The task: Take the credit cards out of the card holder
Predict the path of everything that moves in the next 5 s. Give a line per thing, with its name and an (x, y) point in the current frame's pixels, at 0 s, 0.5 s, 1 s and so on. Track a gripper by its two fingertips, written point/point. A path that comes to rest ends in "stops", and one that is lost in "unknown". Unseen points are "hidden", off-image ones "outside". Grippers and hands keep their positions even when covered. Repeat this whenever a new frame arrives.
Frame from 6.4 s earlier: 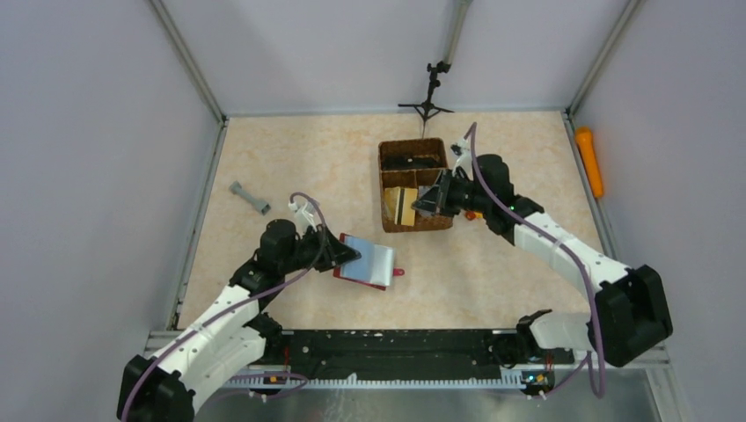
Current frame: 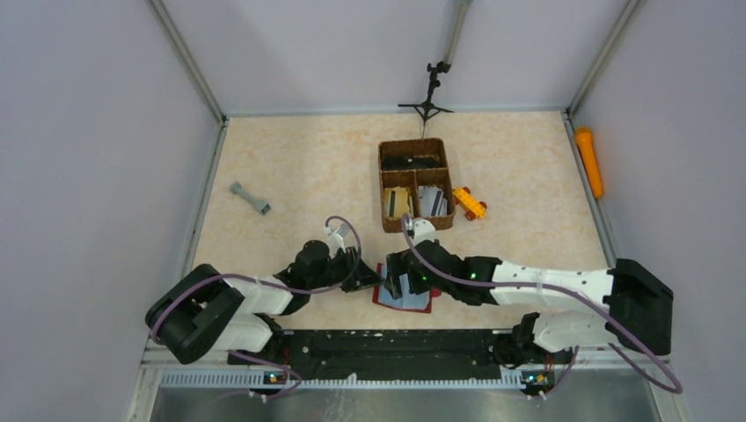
robot's right gripper: (387, 284)/(414, 274) (375, 291)/(400, 280) (385, 297)/(404, 289) (398, 291)/(420, 284) (413, 282)/(441, 275) (388, 285)/(415, 275) (386, 293)/(408, 284) (392, 294)/(412, 285) (401, 296)/(425, 287) (402, 294)/(424, 285) (413, 290)/(425, 286)

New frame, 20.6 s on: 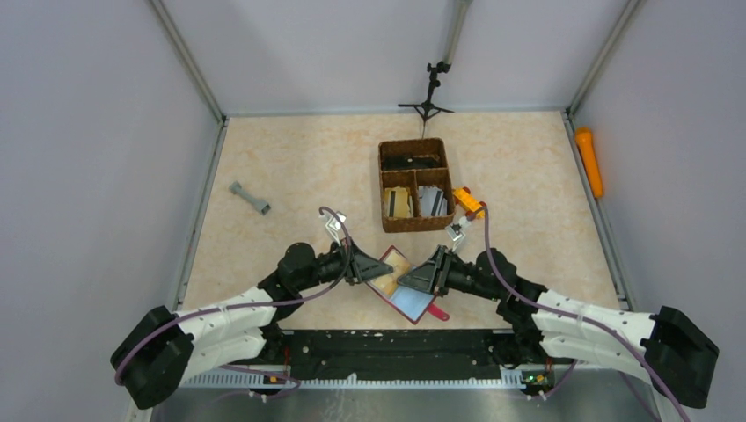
red card holder: (403, 284) (406, 283) (407, 279) (405, 277) (397, 286) (380, 297) (380, 296) (378, 295) (385, 294) stops
robot's left gripper: (392, 269)/(393, 269) (394, 269)/(394, 269) (398, 267)/(399, 266) (399, 272)/(401, 271) (400, 278)/(400, 278) (394, 284)/(395, 284) (359, 282)/(381, 281) (337, 301)/(366, 299) (356, 302)/(361, 301) (357, 300)/(369, 297) (366, 300)/(380, 295)
robot's right gripper: (398, 279)/(401, 281) (402, 278)/(403, 279) (406, 274)/(407, 276) (411, 268)/(412, 269) (411, 267)/(412, 268) (401, 287)/(403, 288) (390, 280)/(409, 281) (402, 289)/(429, 287) (404, 293)/(424, 291) (416, 295)/(420, 295) (421, 294)/(421, 294)

